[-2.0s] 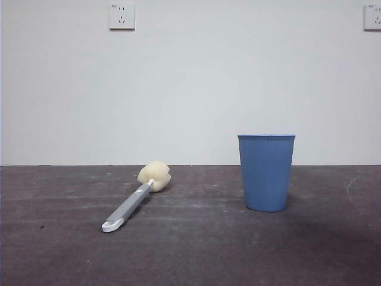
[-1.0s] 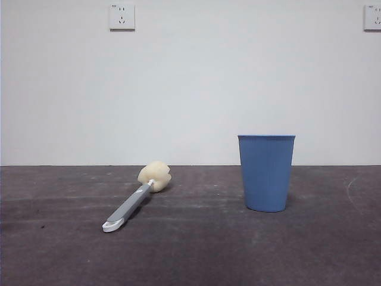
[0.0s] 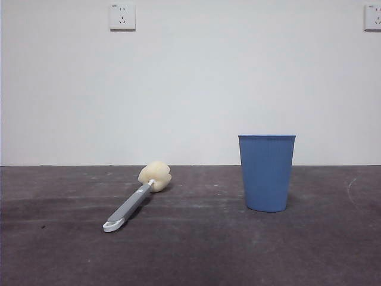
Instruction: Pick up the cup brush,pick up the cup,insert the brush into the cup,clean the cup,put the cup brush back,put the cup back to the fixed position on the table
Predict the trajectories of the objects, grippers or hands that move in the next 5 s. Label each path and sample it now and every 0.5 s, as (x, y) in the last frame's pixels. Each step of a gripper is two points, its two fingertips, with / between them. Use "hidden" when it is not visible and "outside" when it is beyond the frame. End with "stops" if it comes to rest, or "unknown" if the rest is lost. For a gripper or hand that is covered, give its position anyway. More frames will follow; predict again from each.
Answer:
cup brush with grey handle and cream sponge head: (138, 196) (138, 196) (138, 196) (138, 196) (142, 196) (142, 164) (139, 53) (111, 12) (106, 13) (103, 18) (102, 19)
left gripper: outside (78, 121)/(135, 104) (89, 200)/(153, 200) (88, 213)/(144, 217) (106, 217)/(127, 221) (107, 181)/(122, 184) (95, 71)/(111, 72) (57, 23)/(72, 25) (50, 22)/(64, 25) (47, 25)/(60, 28) (45, 26)/(58, 30)
right gripper: outside outside outside outside outside outside outside (324, 94)/(376, 129) (282, 151)/(329, 170) (253, 181)/(295, 188) (245, 185)/(279, 188)

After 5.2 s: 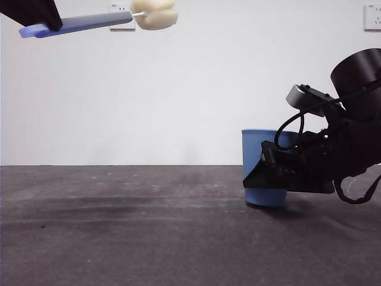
cup brush with grey handle and cream sponge head: (102, 20) (98, 33) (100, 63) (127, 111) (150, 121) (149, 130) (145, 139) (119, 121) (164, 138) (172, 138) (105, 109)
blue ribbed plastic cup: (268, 167) (279, 137) (302, 103) (331, 115) (314, 123) (287, 129) (265, 135) (265, 135) (265, 134) (269, 133) (261, 122)
left gripper: (45, 26)/(58, 30) (25, 38)/(35, 42) (0, 63)/(5, 67) (5, 105)/(10, 111) (29, 116)/(34, 123) (28, 126)/(32, 133) (19, 137)/(24, 144) (4, 107)/(4, 114) (62, 136)/(68, 143) (73, 137)/(78, 143) (0, 107)/(0, 113)
right gripper: (244, 185)/(275, 187) (262, 163)/(295, 160) (301, 137)/(330, 125) (358, 153)/(361, 131) (343, 157)/(336, 133) (319, 162)/(313, 137) (299, 166)/(294, 141) (299, 167)/(294, 141) (299, 167)/(294, 141) (301, 166)/(296, 140) (288, 159)/(286, 135)

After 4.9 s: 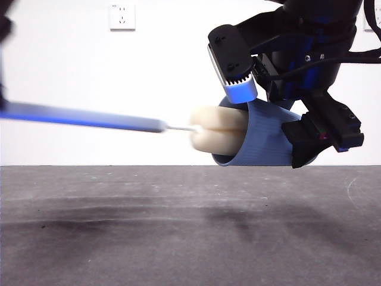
cup brush with grey handle and cream sponge head: (122, 122) (64, 76) (64, 20) (107, 140) (104, 188) (111, 196) (114, 197) stops
blue ribbed plastic cup: (266, 132) (250, 99) (268, 24) hidden (295, 0) (297, 0) (299, 0) (269, 21) (243, 130) (261, 163) (265, 171)
left gripper: (0, 107)/(0, 113) outside outside (67, 161)/(82, 160) (69, 210)/(85, 209) (76, 220)/(92, 220) (77, 217)/(113, 212) (61, 147)/(117, 128) (8, 56)/(60, 19) (0, 58)/(47, 19) (0, 58)/(48, 19)
right gripper: (295, 167)/(291, 141) (270, 139)/(276, 118) (261, 59)/(300, 43) outside outside outside outside (239, 36)/(289, 41) (223, 159)/(262, 155) (241, 188)/(277, 183) (241, 196)/(280, 193)

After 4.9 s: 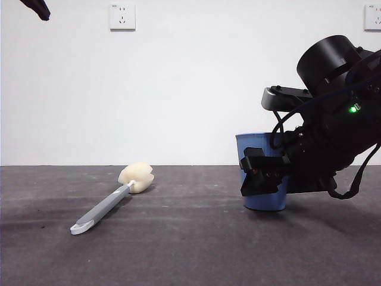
left gripper: (0, 58)/(48, 19) (0, 58)/(48, 19) (0, 58)/(48, 20) (0, 68)/(36, 28) (0, 75)/(27, 35) (0, 76)/(25, 37) outside outside outside outside outside
right gripper: (242, 194)/(279, 191) (235, 205)/(283, 201) (266, 167)/(322, 174) outside outside outside outside outside outside outside outside

